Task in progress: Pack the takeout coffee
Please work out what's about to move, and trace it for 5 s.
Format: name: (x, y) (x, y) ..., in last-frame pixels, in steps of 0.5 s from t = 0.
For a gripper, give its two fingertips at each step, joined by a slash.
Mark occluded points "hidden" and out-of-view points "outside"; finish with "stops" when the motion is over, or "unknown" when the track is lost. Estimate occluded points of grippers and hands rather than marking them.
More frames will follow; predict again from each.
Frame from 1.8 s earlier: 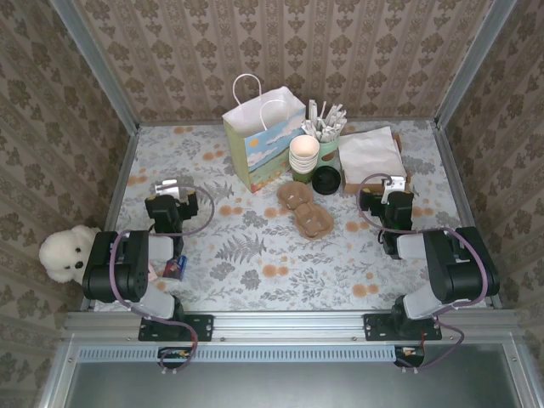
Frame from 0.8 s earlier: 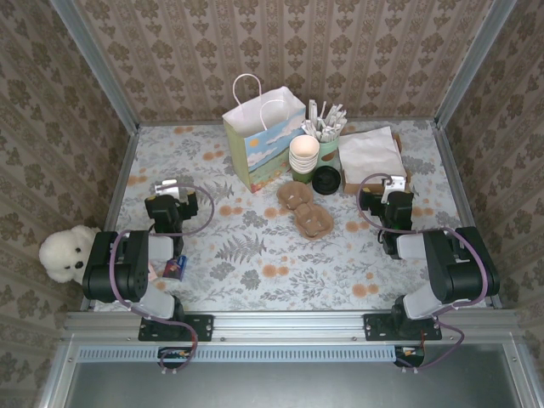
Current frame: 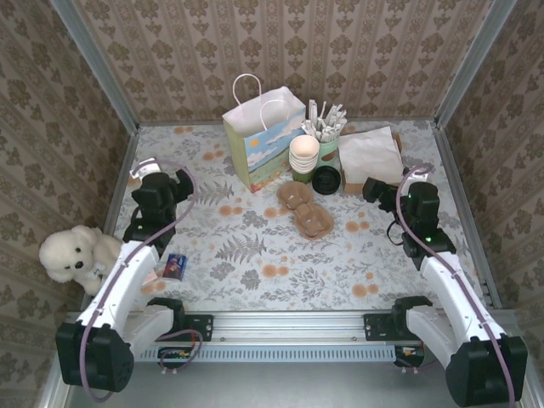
green paper cup: (303, 152) (303, 152) (303, 152) (303, 152) (305, 149) (309, 146) (312, 143) (296, 177) (283, 218) (281, 239) (282, 240)
robot's left gripper: (148, 186)/(178, 172) (200, 208)/(224, 193) (229, 220)/(252, 209) (239, 223)/(262, 216) (258, 225)/(281, 222) (279, 221)/(302, 221) (284, 217)/(305, 221) (237, 203)/(261, 203) (225, 211)/(249, 206) (231, 218)/(253, 214) (235, 223)/(256, 219)
robot's right gripper: (370, 180)/(399, 187) (325, 165)/(346, 176) (310, 146)/(321, 150) (314, 149)/(319, 151) (317, 149)/(318, 149) (321, 137)/(322, 138) (332, 136)/(333, 136) (315, 162)/(315, 162) (297, 215)/(298, 214) (294, 228)/(295, 228) (295, 230)/(296, 230)

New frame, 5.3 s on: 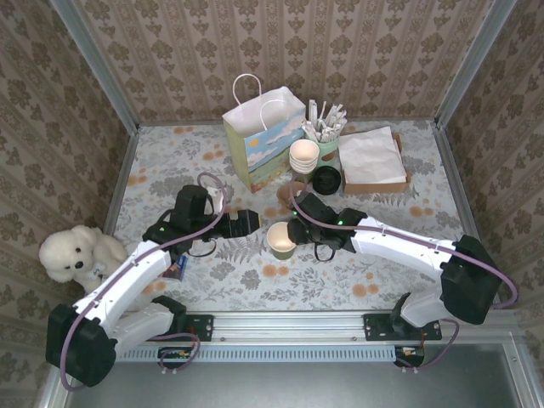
robot's left gripper: (239, 224)/(260, 221) (237, 218)/(260, 215) (223, 210)/(247, 202) stops
robot's right gripper: (292, 230)/(300, 229) (301, 196)/(329, 200) (337, 182)/(353, 197) (332, 179)/(341, 187) (332, 181)/(340, 187) (334, 181)/(343, 188) (336, 184)/(342, 188) (338, 184)/(341, 186) (339, 181)/(341, 182) stops

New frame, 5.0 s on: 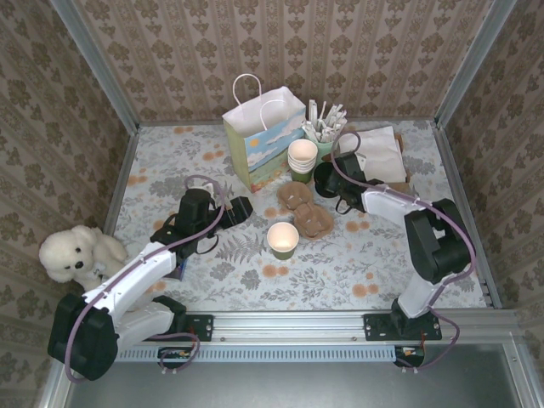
black cup lid: (328, 177) (308, 188) (302, 188) (300, 186) (299, 187) (297, 187) (297, 186) (297, 185) (292, 179) (277, 178) (273, 189)
robot's left gripper: (225, 213)/(248, 204) (248, 198)/(271, 195) (275, 188)/(293, 186) (288, 188)/(298, 187) (290, 189)/(293, 189) (287, 184)/(289, 185) (287, 183)/(289, 184) (288, 182)/(290, 184) (265, 175)/(278, 189) (225, 165)/(247, 172) (222, 165)/(242, 171)
robot's right gripper: (338, 180)/(340, 181) (322, 187)/(324, 188) (318, 189)/(320, 189) (314, 187)/(316, 187) (307, 177)/(326, 179) (305, 195)/(323, 186) (300, 186)/(308, 181) (300, 185)/(304, 183) (298, 177)/(302, 173) (281, 174)/(283, 168) (272, 187)/(270, 184)

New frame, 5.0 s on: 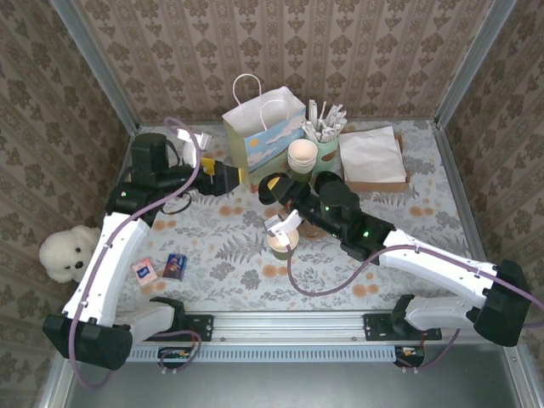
black cup lid: (273, 189) (258, 196) (254, 197) (250, 198) (250, 198) (249, 197) (243, 203) (257, 226) (269, 231) (279, 232) (282, 233)
robot's left gripper: (222, 165)/(242, 172) (232, 178)/(243, 187) (237, 189)/(241, 193) (240, 193)/(242, 195) (242, 196)/(242, 196) (237, 188)/(237, 188) (231, 200)/(231, 200) (245, 227)/(245, 227) (257, 229)/(257, 229) (267, 229)/(267, 229) (272, 228)/(272, 228)
robot's right gripper: (272, 187)/(270, 184) (256, 196)/(254, 195) (250, 197)/(247, 196) (247, 199)/(245, 198) (247, 202)/(244, 201) (265, 213)/(255, 181) (303, 191)/(337, 184) (319, 212)/(345, 226) (308, 215)/(332, 230) (302, 222)/(323, 234) (304, 231)/(322, 241)

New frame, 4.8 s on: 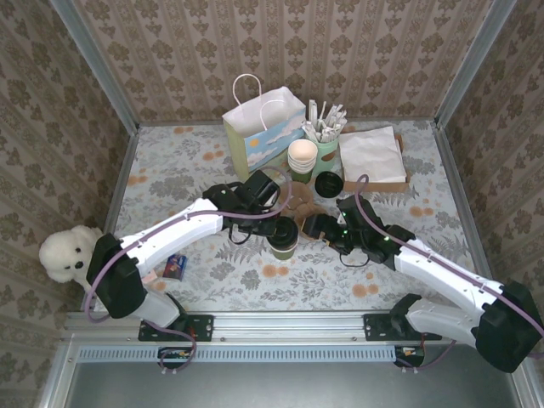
robot's right gripper: (304, 228)/(323, 239) (303, 231)/(320, 241) (300, 234)/(316, 244) (297, 239)/(312, 248) (297, 241)/(311, 249) (298, 242)/(312, 250) (298, 242)/(314, 250) (298, 243)/(314, 253) (304, 227)/(321, 238) (295, 223)/(312, 232) (294, 228)/(311, 237)

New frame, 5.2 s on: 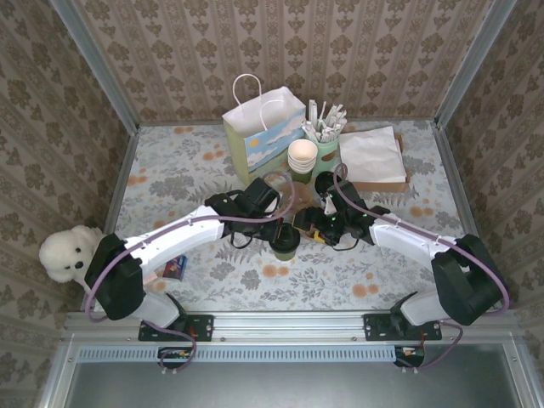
robot's right gripper: (294, 227)/(311, 237) (294, 225)/(314, 235) (286, 223)/(307, 233) (285, 220)/(310, 231) (295, 236)/(317, 240) (283, 252)/(302, 244) (281, 247)/(302, 237) (284, 248)/(306, 238) (294, 243)/(316, 238) (301, 232)/(320, 240) (291, 236)/(309, 244)

